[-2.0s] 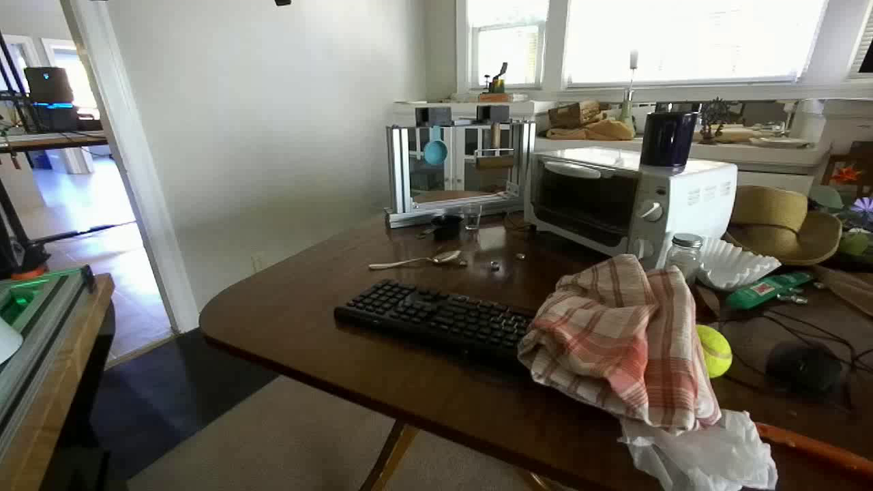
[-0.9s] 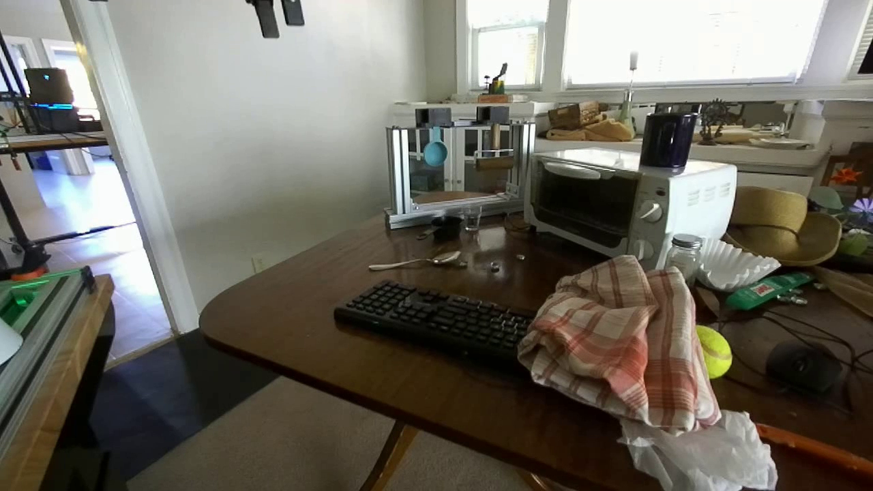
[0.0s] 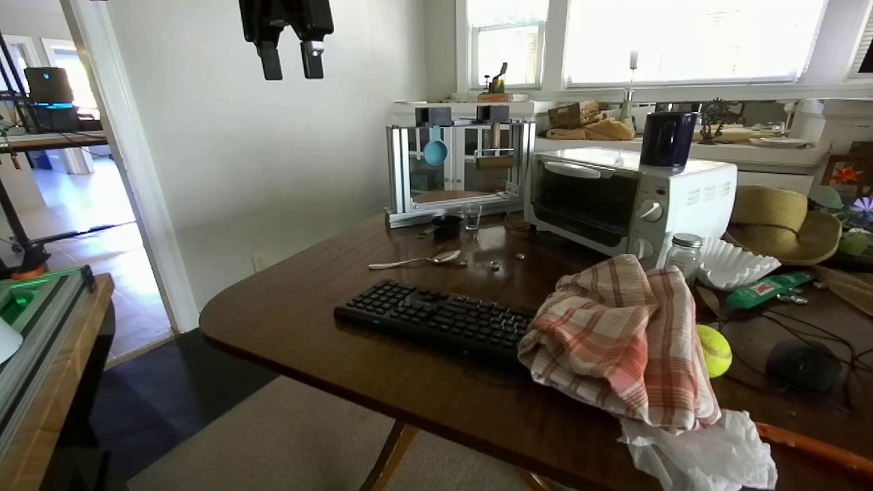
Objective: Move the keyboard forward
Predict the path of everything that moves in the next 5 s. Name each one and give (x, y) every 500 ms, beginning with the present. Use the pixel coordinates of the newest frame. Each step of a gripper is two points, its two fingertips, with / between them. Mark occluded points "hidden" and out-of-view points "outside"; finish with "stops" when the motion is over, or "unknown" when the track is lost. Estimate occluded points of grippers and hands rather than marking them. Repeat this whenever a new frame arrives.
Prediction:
black keyboard: (480, 333) (480, 333) (480, 333) (480, 333) (480, 333) (480, 333) (480, 333) (480, 333) (480, 333) (486, 329) (499, 320)
gripper: (314, 79)/(276, 81) (365, 130)/(322, 135) (384, 226)/(337, 224) (400, 303)/(375, 301) (423, 358)/(422, 358) (420, 358)/(420, 358) (397, 369)/(397, 369) (398, 357)/(397, 356) (406, 349)/(406, 349) (414, 342)/(414, 342) (427, 323)/(426, 323)

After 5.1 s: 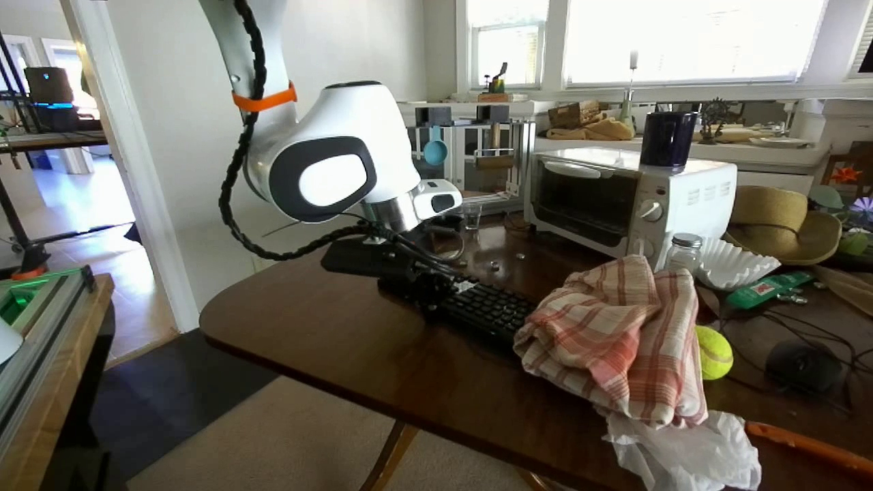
black keyboard: (502, 318) (518, 308) (529, 301) (529, 301) (531, 300) (536, 297) (541, 291) (548, 280) (551, 274) stops
red plaid towel: (615, 338) (623, 338) (632, 342) (633, 342) (636, 340) (640, 335) (644, 327) (648, 312) (651, 303) stops
crumpled white paper: (685, 450) (682, 449) (679, 451) (681, 452) (682, 450) (682, 445) (678, 433) (665, 406) (661, 392) stops
yellow tennis ball: (707, 353) (716, 357) (731, 366) (732, 366) (733, 364) (734, 362) (735, 357) (731, 350) stops
gripper: (432, 318)/(431, 318) (452, 307)/(452, 307) (470, 305)/(469, 305) (508, 350)/(508, 350) (521, 367)/(521, 367) (539, 360)/(538, 360) (556, 348)/(556, 348) (565, 327)/(564, 327) (571, 321)/(570, 321) (572, 316)/(566, 316) (567, 291)/(529, 291)

